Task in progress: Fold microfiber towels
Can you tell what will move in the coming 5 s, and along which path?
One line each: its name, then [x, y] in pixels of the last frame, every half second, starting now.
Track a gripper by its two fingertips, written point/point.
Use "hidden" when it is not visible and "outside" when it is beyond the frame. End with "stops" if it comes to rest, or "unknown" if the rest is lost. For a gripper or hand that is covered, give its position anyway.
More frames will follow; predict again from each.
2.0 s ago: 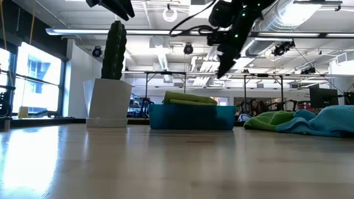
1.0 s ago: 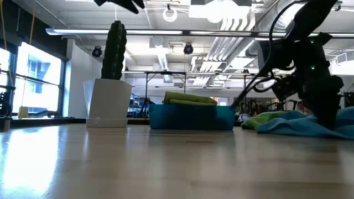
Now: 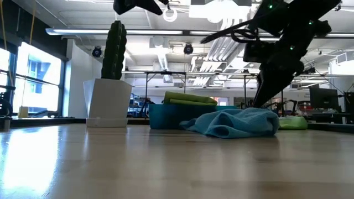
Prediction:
blue microfiber towel: [235, 123] [233, 124] [235, 125] [235, 125] [236, 125] [238, 122] [236, 113] [234, 109] [238, 107] [237, 106] [235, 106]
robot's left gripper: [161, 12]/[166, 3] [163, 24]/[167, 16] [156, 32]/[159, 24] [166, 22]/[170, 12] [166, 17]/[170, 5] [163, 23]/[166, 13] [194, 68]/[196, 62] [244, 58]/[249, 52] [245, 63]/[249, 58] [241, 69]/[241, 60] [212, 90]/[208, 80]
robot's right gripper: [256, 108]/[255, 108] [219, 106]/[218, 110] [250, 96]/[247, 98] [266, 113]/[259, 112] [272, 119]/[264, 120] [261, 109]/[261, 109] [251, 79]/[251, 79] [248, 68]/[248, 68] [256, 62]/[256, 62] [253, 67]/[253, 67] [254, 70]/[254, 70]

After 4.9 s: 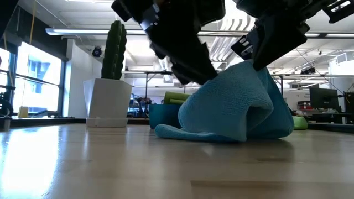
blue microfiber towel: [235, 106] [233, 105] [216, 115] [177, 115] [176, 115] [171, 115] [170, 116] [174, 110] [188, 91] [196, 74] [193, 62]
robot's left gripper: [217, 85]/[213, 74] [212, 95]/[212, 92] [166, 108]/[166, 108] [118, 96]/[118, 96] [111, 97]/[111, 97] [98, 98]/[98, 97] [99, 98]/[99, 98] [102, 99]/[102, 99] [121, 57]/[121, 57] [142, 12]/[142, 12] outside
robot's right gripper: [255, 71]/[255, 71] [251, 67]/[251, 67] [258, 69]/[250, 73] [273, 99]/[261, 97] [276, 107]/[264, 106] [277, 118]/[263, 115] [271, 135]/[258, 129] [271, 138]/[271, 138] [262, 98]/[262, 97] [248, 38]/[248, 38] [249, 11]/[249, 11]

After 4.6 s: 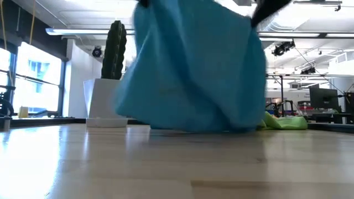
blue microfiber towel: [196, 71] [192, 60] [184, 62] [184, 63] [185, 66] [184, 69] [181, 79] [183, 75] [178, 71] [167, 78] [153, 97]
robot's left gripper: [146, 4]/[146, 4] outside outside outside [141, 8]/[141, 8] [142, 11]/[142, 11] [130, 27]/[130, 27] [142, 20]/[142, 20] [129, 14]/[129, 14] [88, 48]/[88, 47] [93, 52]/[93, 51]
robot's right gripper: [249, 30]/[249, 30] [250, 12]/[250, 12] [263, 13]/[263, 13] [264, 14]/[264, 14] [244, 26]/[244, 26] [242, 34]/[242, 34] [294, 70]/[294, 70] [241, 35]/[241, 35] [279, 46]/[279, 46] outside [305, 77]/[305, 77]

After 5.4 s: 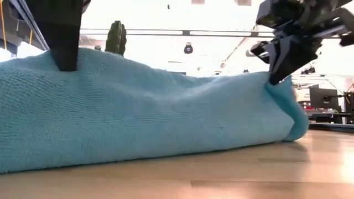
blue microfiber towel: [136, 113] [116, 117] [111, 115] [123, 131] [130, 140] [130, 140] [130, 140] [130, 141] [153, 142] [209, 138] [232, 133]
robot's left gripper: [71, 68]/[71, 68] [57, 72]/[58, 72] [49, 72]/[49, 72] [45, 72]/[47, 72] [15, 63]/[18, 68] [34, 92]/[33, 92] [26, 112]/[24, 114] [27, 112]/[26, 114] [24, 108]/[28, 109] [57, 65]/[64, 59] [55, 60]/[58, 54]
robot's right gripper: [270, 85]/[270, 85] [241, 108]/[241, 108] [225, 103]/[225, 103] [227, 104]/[224, 102] [242, 108]/[241, 108] [246, 111]/[250, 115] [274, 128]/[280, 130] [275, 140]/[279, 140] [287, 141]/[287, 140] [316, 113]/[316, 113] [274, 87]/[274, 87]

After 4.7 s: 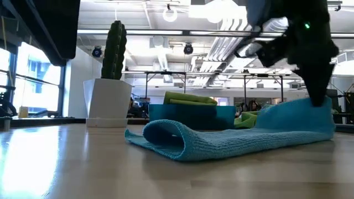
blue microfiber towel: [235, 135] [229, 131] [222, 128] [215, 127] [210, 129] [210, 138] [210, 138] [209, 137] [210, 138] [211, 138] [209, 134]
robot's left gripper: [60, 62]/[67, 55] [44, 44]/[42, 34] outside outside outside outside outside outside outside outside outside
robot's right gripper: [318, 107]/[318, 107] [255, 82]/[255, 82] [226, 78]/[226, 78] [197, 83]/[197, 83] [211, 60]/[217, 84] [243, 61]/[222, 79] [239, 118]/[216, 112] [244, 154]/[228, 145] [247, 145]/[229, 139] [260, 161]/[243, 153] [239, 163]/[235, 159]

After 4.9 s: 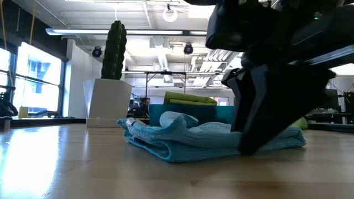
blue microfiber towel: [209, 137] [209, 122] [210, 98] [210, 74] [207, 65] [208, 59] [213, 50] [205, 41] [198, 39] [200, 40] [206, 42]
robot's left gripper: outside outside outside [93, 12]/[99, 5] [122, 28]/[128, 25] [166, 30]/[170, 30] [196, 2]/outside outside [190, 14]/[198, 12] [178, 19]/[186, 19] [189, 16]/[189, 16]
robot's right gripper: [245, 166]/[237, 160] [235, 151]/[235, 151] [222, 79]/[222, 79] [205, 46]/[205, 46] [203, 48]/[203, 48] [204, 44]/[204, 44] [215, 30]/[215, 30] [205, 23]/[205, 23] [199, 17]/[199, 17] [199, 18]/[199, 18] [208, 19]/[209, 21]

